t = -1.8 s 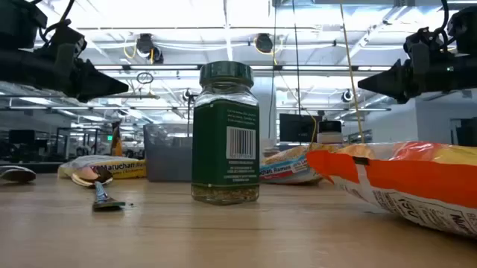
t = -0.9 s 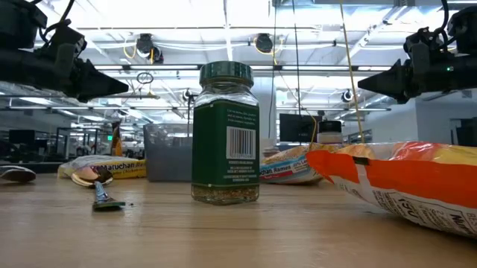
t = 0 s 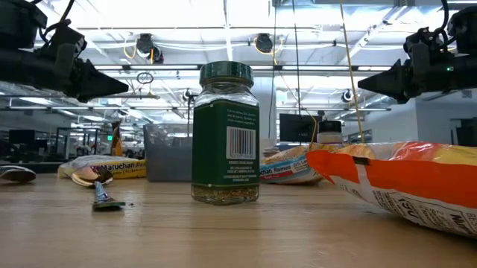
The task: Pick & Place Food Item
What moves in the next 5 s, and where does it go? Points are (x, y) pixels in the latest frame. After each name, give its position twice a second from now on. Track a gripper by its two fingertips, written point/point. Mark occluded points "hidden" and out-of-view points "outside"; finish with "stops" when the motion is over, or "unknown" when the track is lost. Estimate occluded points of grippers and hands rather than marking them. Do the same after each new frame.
robot's left gripper: (130, 89)/(130, 88) (130, 89)/(130, 88) (130, 89)/(130, 88) (130, 89)/(130, 88) (130, 89)/(130, 88) (130, 89)/(130, 88) (130, 89)/(130, 88) (130, 87)/(130, 87) (129, 45)/(128, 41) (127, 42)/(126, 38) (114, 50)/(119, 35)
robot's right gripper: (357, 89)/(357, 89) (357, 89)/(357, 89) (357, 79)/(357, 79) (345, 15)/(345, 15) (270, 9)/(270, 9) (260, 29)/(260, 29) (259, 32)/(259, 32) (259, 38)/(259, 38) (260, 41)/(260, 41) stops

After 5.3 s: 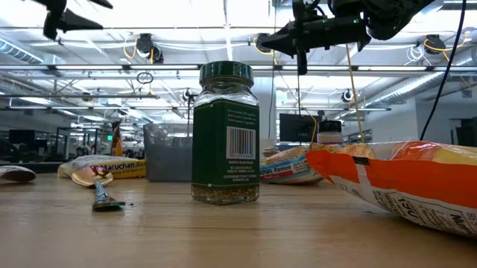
robot's left gripper: (108, 30)/(117, 10) (116, 47)/(131, 39) (124, 53)/(135, 43) (57, 54)/(67, 44) (66, 54)/(72, 41) (72, 53)/(76, 40) (50, 45)/(52, 27) outside outside outside outside
robot's right gripper: (260, 44)/(260, 44) (260, 43)/(260, 43) (260, 50)/(260, 50) (260, 51)/(260, 51) (260, 45)/(260, 45) (260, 28)/(260, 28) (255, 29)/(256, 37) (257, 14)/(255, 44) outside/(259, 14) outside/(252, 9) outside/(251, 11)

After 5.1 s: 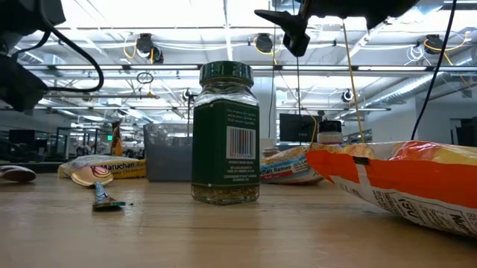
red ramen packet: hidden hidden hidden hidden hidden (3, 108) (28, 39) (88, 20) (159, 24) (198, 20) (199, 20)
robot's right gripper: outside/(251, 12) outside/(251, 13) outside/(251, 13) outside/(251, 13) outside/(250, 16) outside/(248, 10) outside/(248, 12) outside outside outside outside

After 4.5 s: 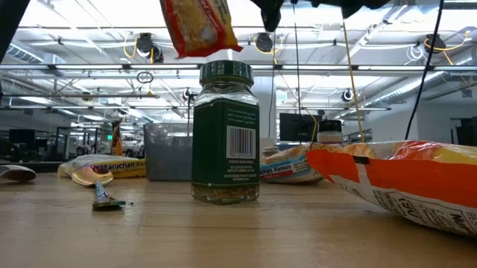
red ramen packet: (198, 20) (199, 20) (201, 19) (204, 16) (208, 13) (211, 14) (216, 14) (228, 11) (240, 9) (248, 8) (248, 10)

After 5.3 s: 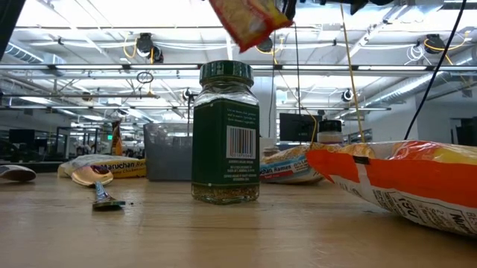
red ramen packet: (247, 14) (248, 11) (249, 10) (249, 12) (249, 12) (246, 12) (238, 14) (214, 19) (204, 50) (202, 70) (200, 85)
robot's left gripper: outside outside outside outside outside outside outside outside (200, 27)/(200, 27) (206, 57)/(206, 57) (205, 65)/(205, 65)
robot's right gripper: outside outside outside outside outside outside outside outside/(258, 15) (264, 41)/(267, 60) (290, 48)/(288, 70) (307, 46)/(304, 70)

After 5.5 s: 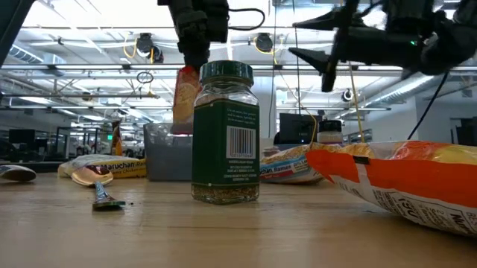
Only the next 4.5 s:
red ramen packet: (199, 100) (203, 105) (208, 111) (210, 121) (210, 129) (209, 134) (209, 136) stops
robot's left gripper: (206, 79)/(206, 79) (208, 83)/(208, 83) (212, 90)/(212, 90) (215, 101)/(215, 101) (217, 106)/(217, 106) (214, 117)/(214, 117) stops
robot's right gripper: (288, 29)/(285, 50) (272, 27)/(271, 47) (272, 28)/(271, 48) (272, 30)/(271, 49) (271, 31)/(271, 50) (271, 33)/(271, 51) (271, 37)/(271, 55) stops

